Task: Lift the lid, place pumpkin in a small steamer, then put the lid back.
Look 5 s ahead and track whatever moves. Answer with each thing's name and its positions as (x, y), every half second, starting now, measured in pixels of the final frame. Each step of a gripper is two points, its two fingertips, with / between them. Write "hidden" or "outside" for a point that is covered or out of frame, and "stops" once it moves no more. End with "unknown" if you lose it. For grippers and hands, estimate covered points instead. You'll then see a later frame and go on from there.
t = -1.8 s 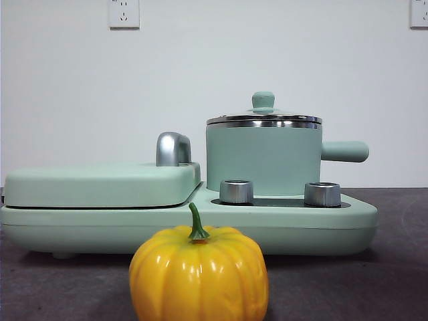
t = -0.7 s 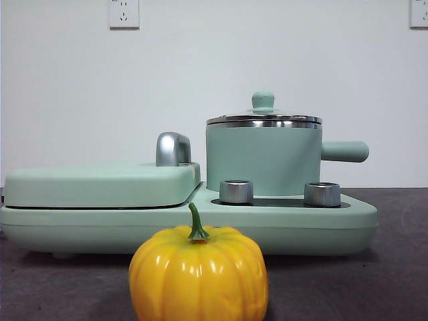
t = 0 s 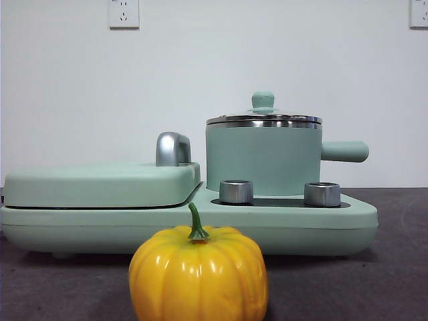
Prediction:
left gripper: outside outside outside outside (126, 18)/(145, 8) (196, 50)/(221, 35) (234, 75)/(261, 63) (253, 92)/(280, 83) (253, 102)/(285, 96) (258, 106)/(285, 103) (265, 104)/(282, 103)

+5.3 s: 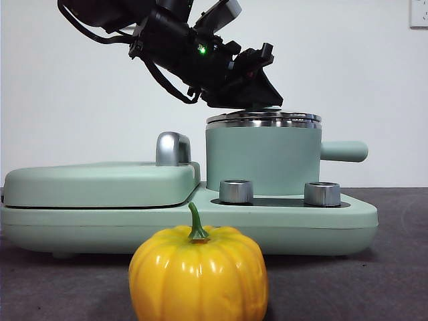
glass lid with mint knob: (263, 112) (247, 68) (202, 23) (125, 15) (98, 1) (95, 1) (94, 1) stops
small yellow-orange pumpkin: (199, 276) (199, 276) (199, 276) (199, 276) (199, 276) (199, 276) (199, 276) (199, 276) (198, 276) (198, 270) (216, 194)
left gripper: (265, 104)/(282, 102) (250, 50)/(265, 48) (208, 0)/(225, 0) (137, 0)/(156, 0) (110, 0)/(130, 0) (107, 0)/(126, 0) outside outside outside outside outside
right gripper: outside outside outside outside (323, 40)/(325, 68) (255, 109)/(258, 130) (207, 192)/(220, 186) (198, 262)/(217, 242) (188, 311)/(214, 276) (194, 312)/(219, 283) (209, 213)/(240, 200)

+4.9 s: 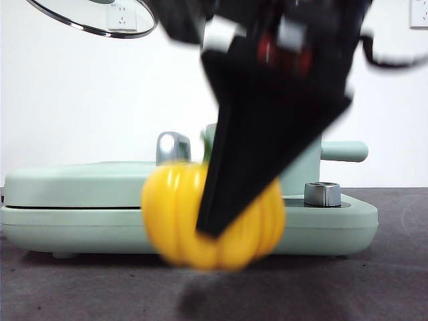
small yellow-orange pumpkin: (213, 211) (242, 68) (263, 19) (267, 57) (259, 113) (257, 123) hidden hidden hidden hidden hidden
right gripper: (207, 233)/(235, 216) (222, 67)/(275, 81) (236, 15)/(294, 37) (243, 59)/(296, 68) (237, 117)/(288, 117) (237, 134)/(282, 133) (237, 149)/(279, 147) (234, 158)/(272, 156) (233, 159)/(272, 156) (229, 157)/(271, 156) (234, 111)/(272, 116)

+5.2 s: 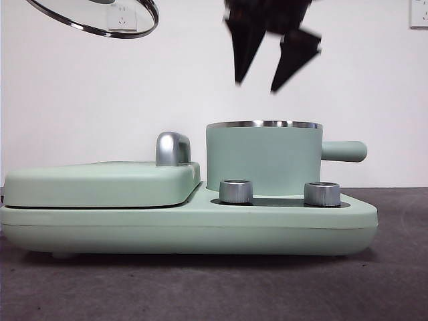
glass lid with mint knob: (91, 2) (91, 2) (98, 4) (106, 6) (169, 45) (228, 62) (244, 87) (255, 104) (263, 107) (263, 110) (262, 111)
left gripper: outside outside outside outside (174, 24)/(190, 23) (232, 47)/(249, 45) (246, 74)/(263, 70) (256, 92)/(272, 89) (264, 96)/(280, 93) (265, 102)/(281, 101) (265, 103)/(281, 103)
right gripper: (238, 84)/(274, 92) (261, 8)/(297, 17) outside outside outside outside outside outside outside outside outside

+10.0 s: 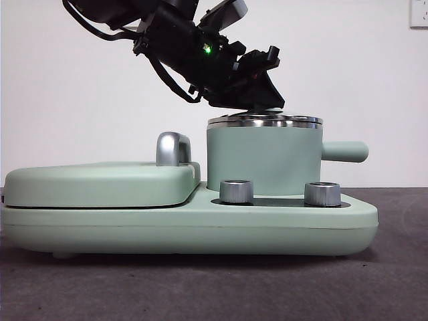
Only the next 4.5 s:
left gripper: (267, 106)/(284, 104) (267, 106)/(284, 104) (227, 86)/(249, 76) (183, 66)/(212, 47) (88, 63)/(119, 42) (55, 52)/(66, 41) (54, 48)/(61, 41) outside outside outside
right gripper: outside outside outside outside (366, 28)/(406, 47) (378, 36)/(392, 42) (380, 36)/(389, 41) stops

